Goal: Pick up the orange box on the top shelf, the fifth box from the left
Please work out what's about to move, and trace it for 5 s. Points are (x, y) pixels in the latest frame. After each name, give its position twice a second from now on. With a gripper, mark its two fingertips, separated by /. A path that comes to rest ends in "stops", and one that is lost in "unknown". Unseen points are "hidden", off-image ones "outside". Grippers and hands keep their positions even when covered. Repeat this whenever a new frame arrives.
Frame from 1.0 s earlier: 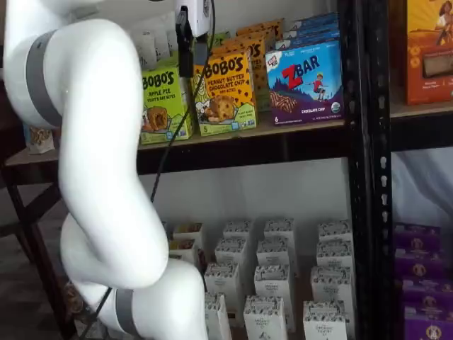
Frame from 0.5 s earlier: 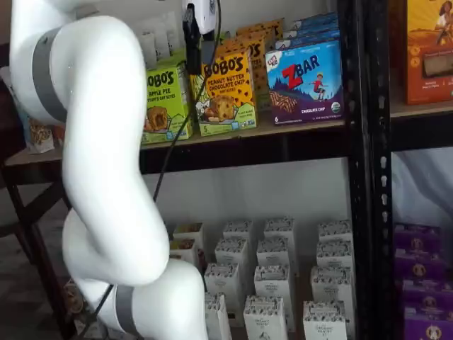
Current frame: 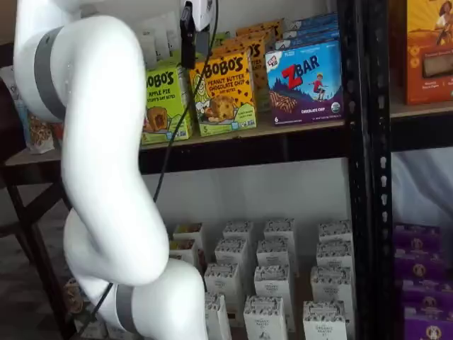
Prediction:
gripper: (189, 64)/(202, 51) (188, 58)/(201, 38) (201, 55)/(212, 32) (214, 61)/(223, 41) (217, 67)/(226, 51) (216, 71)/(225, 55) (217, 74)/(227, 59) stops

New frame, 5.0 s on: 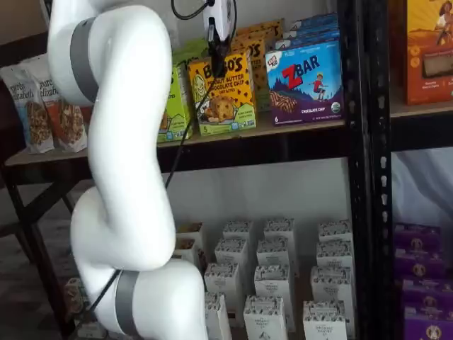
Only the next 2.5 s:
orange Bobo's peanut butter chocolate chip box: (224, 92) (223, 92) (222, 93) (221, 93) (217, 92) (210, 93)
gripper: (220, 72)/(226, 62) (220, 71)/(224, 65) (221, 71)/(223, 68) (221, 71)/(222, 68) (216, 68)/(218, 66) (209, 68)/(212, 65)

